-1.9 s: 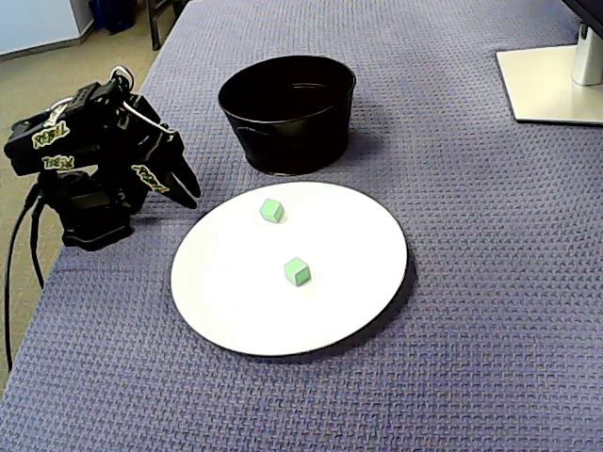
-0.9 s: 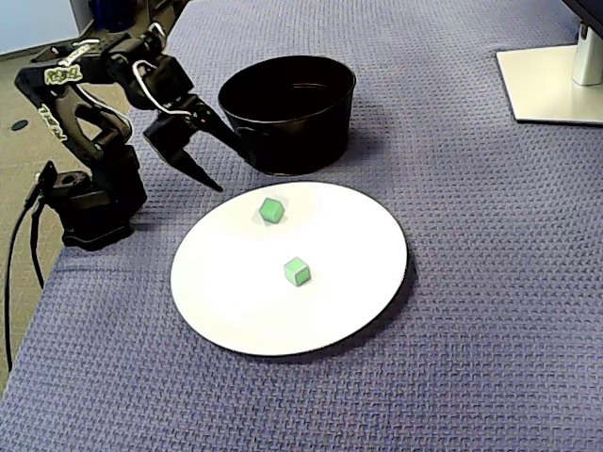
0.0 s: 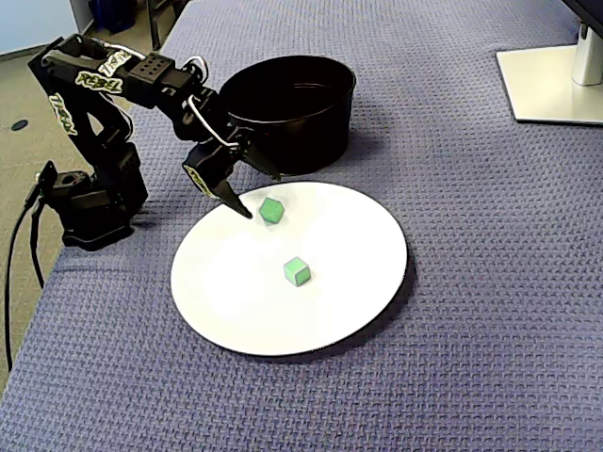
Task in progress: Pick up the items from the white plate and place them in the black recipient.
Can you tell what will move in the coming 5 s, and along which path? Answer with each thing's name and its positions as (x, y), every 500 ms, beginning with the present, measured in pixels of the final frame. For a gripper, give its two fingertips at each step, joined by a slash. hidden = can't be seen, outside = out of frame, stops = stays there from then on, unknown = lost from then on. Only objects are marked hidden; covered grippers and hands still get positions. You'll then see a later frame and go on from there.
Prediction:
small green cube: (271, 211) (271, 211) (268, 219) (272, 145) (266, 55) (290, 88) (286, 120) stops
gripper: (255, 222)/(278, 201) (263, 232)/(281, 214) (266, 234)/(268, 231) (271, 170)/(273, 167) (267, 42)/(269, 39) (288, 99)/(290, 97) (283, 82)/(299, 60) (249, 110)/(289, 78) (266, 208)/(311, 179) (278, 254)/(322, 228) (269, 289)/(311, 266)

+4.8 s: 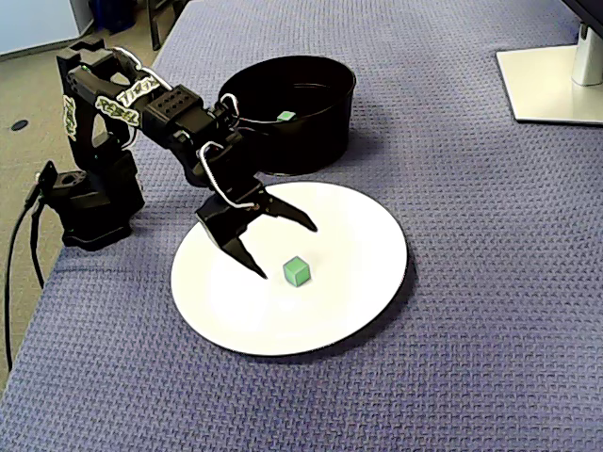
small green cube: (297, 271) (297, 271) (295, 273) (284, 280) (284, 223) (284, 167) (285, 110) hidden hidden hidden hidden
gripper: (269, 281)/(313, 257) (276, 296)/(312, 275) (280, 299)/(300, 287) (281, 297)/(284, 295) (293, 153)/(296, 151) (281, 57)/(282, 55) (287, 109)/(291, 100) (278, 95)/(285, 74) (239, 155)/(251, 135) (231, 205)/(238, 188) (207, 218)/(211, 207)

